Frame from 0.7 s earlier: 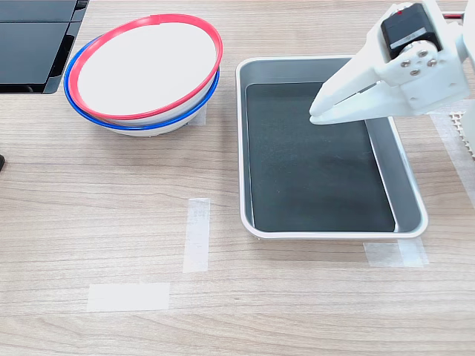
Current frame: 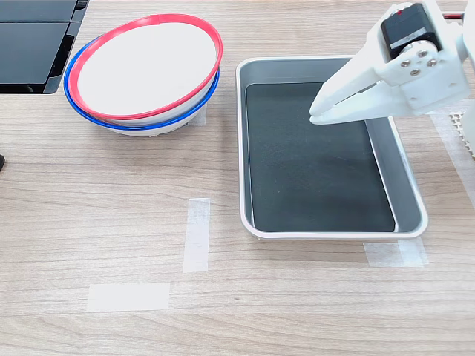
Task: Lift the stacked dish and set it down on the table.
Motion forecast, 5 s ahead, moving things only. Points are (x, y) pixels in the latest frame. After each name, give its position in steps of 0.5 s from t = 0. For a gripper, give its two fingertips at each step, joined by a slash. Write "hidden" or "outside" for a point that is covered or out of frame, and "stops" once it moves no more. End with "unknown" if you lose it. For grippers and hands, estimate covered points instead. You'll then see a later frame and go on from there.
white dish with red rim: (145, 70) (145, 70) (145, 70) (145, 70) (145, 70) (139, 66) (103, 82) (85, 154) (107, 235) (110, 237) (112, 237)
white robot gripper: (311, 113)/(312, 121) (311, 113)/(312, 121) (301, 101)/(307, 111) (253, 43)/(281, 65) (194, 42)/(229, 61) (201, 48)/(223, 61) (187, 56)/(202, 67) (175, 107)/(190, 116) (186, 174)/(202, 176) (196, 152)/(218, 152) (250, 94)/(262, 97)

